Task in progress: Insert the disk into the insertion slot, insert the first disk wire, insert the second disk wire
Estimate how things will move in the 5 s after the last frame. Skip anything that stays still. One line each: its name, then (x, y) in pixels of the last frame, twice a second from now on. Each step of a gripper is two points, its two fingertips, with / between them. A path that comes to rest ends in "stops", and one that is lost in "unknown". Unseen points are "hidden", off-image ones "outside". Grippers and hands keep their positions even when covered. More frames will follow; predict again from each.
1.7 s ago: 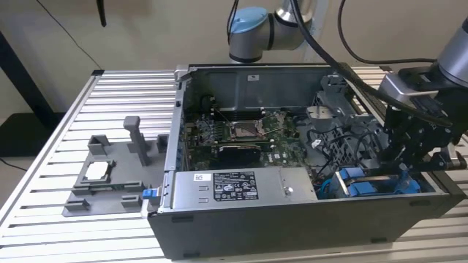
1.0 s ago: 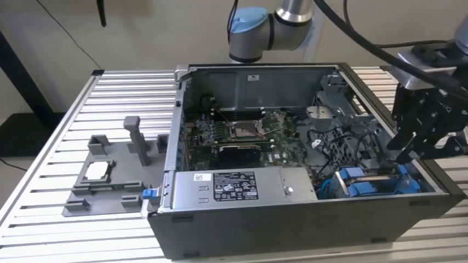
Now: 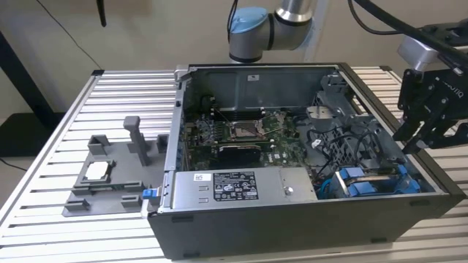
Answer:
gripper: (399, 139)/(408, 151) (394, 133)/(402, 144) (386, 125)/(393, 136) (380, 122)/(387, 133) (371, 122)/(378, 132) (363, 121)/(370, 131) (358, 120)/(365, 131) (355, 119)/(362, 129) (348, 118)/(355, 129) (341, 118)/(348, 129) (342, 119)/(348, 129)

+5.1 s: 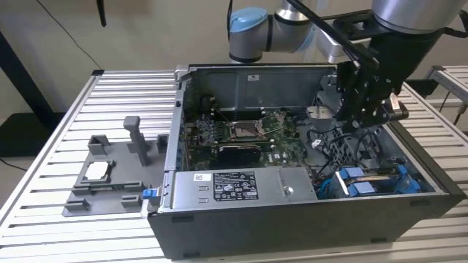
gripper: (342, 119)/(349, 130) (341, 120)/(347, 131) (342, 122)/(346, 129) (343, 124)/(345, 128) (344, 125)/(345, 127) (343, 124)/(346, 127) (339, 122)/(345, 131) (339, 124)/(343, 132) (339, 127)/(342, 132) (341, 129)/(343, 132) (349, 132)/(350, 135)

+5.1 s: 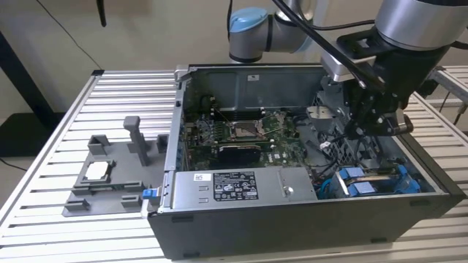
black disk cable with white tag: (328, 144) (332, 144) (335, 144) stops
gripper: (350, 133)/(352, 135) (358, 136)/(359, 139) (364, 141)/(366, 143) (368, 146)/(370, 149) (369, 151)/(371, 154) (370, 154)/(371, 157) (370, 157)/(372, 160) (370, 159)/(372, 162) (369, 157)/(371, 160) stops

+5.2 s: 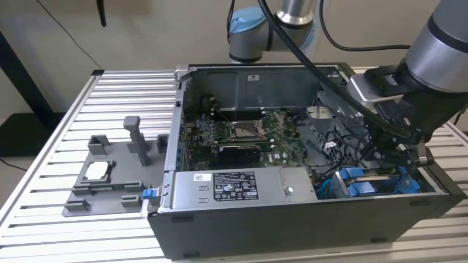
black disk cable with white tag: (336, 146) (337, 145) (334, 142) (327, 139) (325, 140) stops
gripper: (368, 154)/(369, 156) (371, 159)/(372, 161) (375, 162)/(376, 165) (378, 163)/(380, 166) (380, 156)/(383, 160) (373, 143)/(383, 160) (365, 137)/(377, 157) (360, 132)/(371, 151) (355, 127)/(365, 146) (350, 121)/(359, 140) (345, 119)/(354, 136)

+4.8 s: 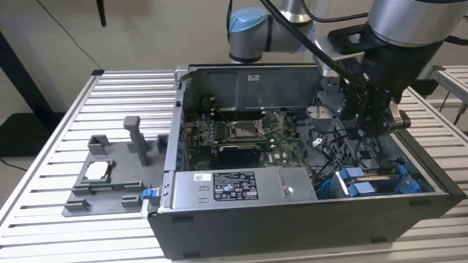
black disk cable with white tag: (324, 142) (324, 142) (325, 141) (326, 141) (330, 142) (334, 142) (338, 142) (340, 142) stops
gripper: (346, 119)/(356, 137) (346, 121)/(353, 134) (347, 125)/(350, 131) (349, 128)/(350, 131) (355, 134)/(356, 137) (363, 142)/(365, 145) (371, 146)/(372, 150) (376, 150)/(378, 153) stops

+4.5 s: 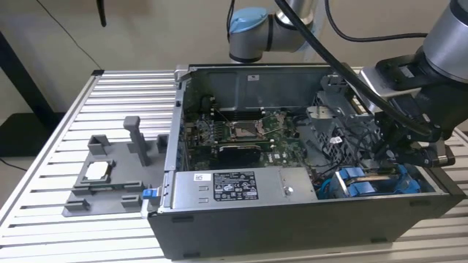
gripper: (379, 151)/(381, 155) (379, 151)/(381, 155) (380, 152)/(381, 156) (381, 156)/(383, 159) (379, 155)/(381, 158) (378, 158)/(379, 161) stops

